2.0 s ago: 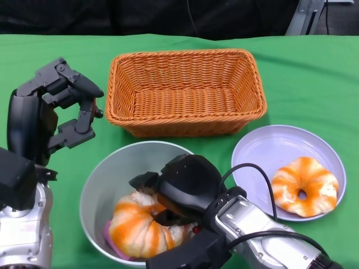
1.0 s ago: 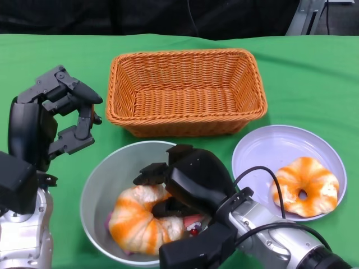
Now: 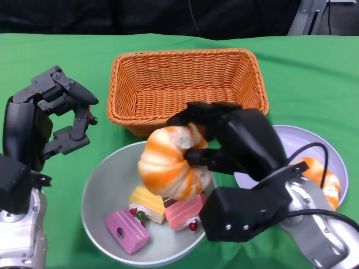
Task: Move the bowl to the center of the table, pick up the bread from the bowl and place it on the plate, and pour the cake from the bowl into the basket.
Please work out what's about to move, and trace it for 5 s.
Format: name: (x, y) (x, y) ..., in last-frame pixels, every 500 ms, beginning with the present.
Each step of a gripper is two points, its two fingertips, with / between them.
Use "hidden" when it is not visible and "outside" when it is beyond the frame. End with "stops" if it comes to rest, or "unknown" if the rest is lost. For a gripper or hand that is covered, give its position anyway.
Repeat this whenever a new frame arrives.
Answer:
orange striped croissant bread: (174, 161) (232, 142) (283, 157) (294, 167) (296, 160) (289, 153) (263, 151) (272, 149) stops
left gripper: (86, 103)/(98, 102) (84, 102)/(95, 101) (82, 103)/(94, 103) (82, 104)/(94, 103) (83, 105)/(95, 105) (85, 109)/(96, 108) (85, 109)/(96, 108) (84, 110)/(96, 109) (85, 111)/(96, 110) (87, 115)/(99, 115) (104, 129)/(116, 108)
right gripper: (185, 156)/(167, 122) (246, 138)/(233, 101) (292, 156)/(284, 122) (301, 164)/(295, 134) (303, 156)/(298, 128) (297, 152)/(297, 115) (281, 152)/(288, 109) (279, 159)/(284, 117) (283, 136)/(291, 87) (303, 155)/(295, 138) (306, 154)/(299, 150)

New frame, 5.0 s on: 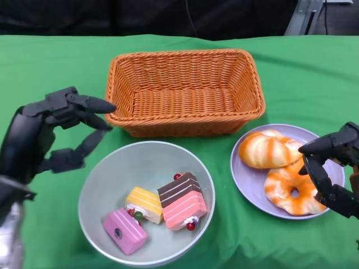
left gripper: (104, 129)/(116, 108) (67, 200)/(94, 131) (65, 210)/(97, 146) (73, 218)/(111, 174) (82, 226)/(124, 203) (61, 237)/(106, 217) (55, 243)/(101, 226) (63, 243)/(107, 226) (73, 239)/(114, 223) (78, 239)/(118, 229) (80, 240)/(116, 231)
right gripper: (306, 154)/(299, 150) (312, 147)/(304, 143) (312, 146)/(304, 140) (313, 145)/(305, 139) (313, 145)/(306, 137) (313, 145)/(305, 138) (312, 145)/(305, 139) (310, 147)/(303, 140) stops

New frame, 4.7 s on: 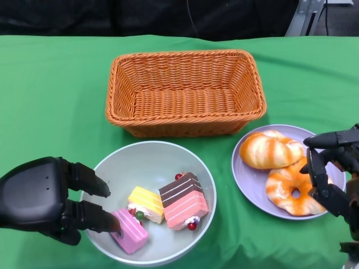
pale green bowl: (149, 203) (149, 203) (149, 203) (149, 203) (149, 203) (149, 203) (152, 201) (161, 195) (170, 189) (173, 170) (177, 151)
purple-pink cake slice: (127, 231) (127, 231) (127, 231) (127, 231) (129, 230) (134, 227) (140, 223) (148, 219) (155, 214) (161, 198) (168, 182)
yellow cake slice: (147, 205) (147, 205) (147, 205) (147, 205) (147, 204) (148, 201) (151, 198) (157, 194) (163, 189) (169, 171) (175, 152)
chocolate cake slice: (181, 189) (181, 189) (181, 189) (181, 189) (182, 189) (182, 188) (185, 186) (191, 181) (196, 175) (204, 153) (211, 131)
salmon pink cake slice: (187, 211) (187, 211) (187, 211) (187, 211) (187, 210) (188, 210) (190, 207) (197, 201) (203, 194) (212, 174) (220, 153)
left gripper: (80, 240)/(120, 231) (80, 240)/(113, 231) (82, 245)/(114, 236) (85, 250)/(117, 242) (88, 255)/(122, 244) (93, 256)/(131, 242) (102, 255)/(138, 239) (117, 248)/(142, 238) (132, 241)/(146, 236) (137, 228)/(150, 224) (142, 215)/(154, 211)
right gripper: (310, 148)/(304, 142) (309, 149)/(303, 143) (310, 151)/(303, 145) (311, 153)/(304, 147) (311, 155)/(305, 148) (311, 155)/(304, 148) (312, 156)/(304, 149) (312, 156)/(304, 149) (312, 157)/(305, 150) (302, 162)/(295, 155) (291, 167)/(286, 160)

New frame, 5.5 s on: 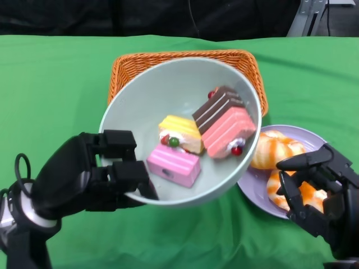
pale green bowl: (180, 132) (194, 97) (206, 68) (215, 60) (220, 63) (223, 64) (218, 48) (218, 32) (218, 29) (218, 32) (219, 39)
purple-pink cake slice: (174, 165) (188, 133) (196, 111) hidden hidden hidden hidden hidden hidden hidden hidden
yellow cake slice: (181, 134) (191, 104) (203, 82) (211, 77) hidden hidden hidden hidden hidden hidden hidden
chocolate cake slice: (218, 109) (227, 76) (233, 48) (239, 42) (245, 47) (250, 50) hidden hidden hidden hidden hidden
salmon pink cake slice: (229, 133) (239, 97) (248, 64) (252, 51) hidden hidden hidden hidden hidden hidden hidden
left gripper: (147, 202)/(158, 199) (168, 166)/(177, 155) (188, 134)/(194, 110) (202, 118)/(205, 84) (210, 114)/(209, 75) (215, 108)/(211, 66) (212, 92)/(205, 47) (215, 70)/(200, 22) (216, 58)/(197, 11) (214, 52)/(194, 8) (213, 54)/(192, 16)
right gripper: (281, 172)/(277, 165) (260, 196)/(256, 188) (245, 212)/(241, 204) (239, 219)/(235, 212) (236, 223)/(232, 216) (234, 227)/(228, 220) (230, 229)/(224, 223) (226, 230)/(221, 224) (223, 230)/(219, 225) (221, 231)/(218, 226) (219, 231)/(217, 226)

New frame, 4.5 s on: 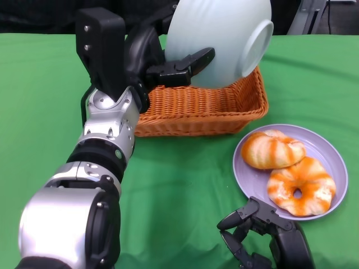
pale green bowl: (218, 32) (219, 39) (221, 39) (222, 31) (221, 22) (221, 21) (220, 20) (219, 20) (218, 20) (217, 16) (213, 10)
left gripper: (214, 52)/(194, 8) (213, 54)/(192, 16) (214, 52)/(191, 16) (213, 40)/(190, 10) (211, 28)/(187, 3) (210, 23)/(185, 2) (208, 19)/(183, 3) (206, 18)/(181, 5) (206, 18)/(180, 5) (205, 13)/(178, 3) (201, 4)/(172, 2)
right gripper: (221, 231)/(218, 226) (219, 231)/(217, 226) (216, 233)/(213, 228) (212, 236)/(210, 232) (212, 238)/(209, 234) (212, 237)/(210, 233) (212, 235)/(210, 231) (212, 235)/(210, 231) stops

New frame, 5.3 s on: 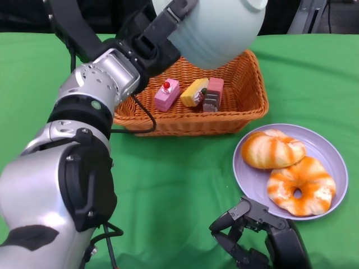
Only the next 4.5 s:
pale green bowl: (209, 9) (208, 7) (202, 10) (188, 10) (175, 0) (166, 2) (141, 30) (125, 84) (140, 160) (146, 207)
left gripper: (196, 0)/(165, 3) (194, 0)/(164, 3) (193, 0)/(163, 2) (190, 0)/(161, 1) (183, 8)/(157, 3) (173, 45)/(158, 16) (145, 95)/(140, 70) (113, 159)/(121, 149) (102, 217)/(112, 216) (94, 246)/(102, 248)
right gripper: (211, 232)/(210, 228) (212, 232)/(210, 228) (211, 232)/(210, 228) (211, 232)/(210, 228) (211, 230)/(210, 226) (213, 225)/(211, 221) (215, 221)/(213, 217) (218, 219)/(216, 215) (221, 219)/(219, 215) (221, 219)/(219, 215)

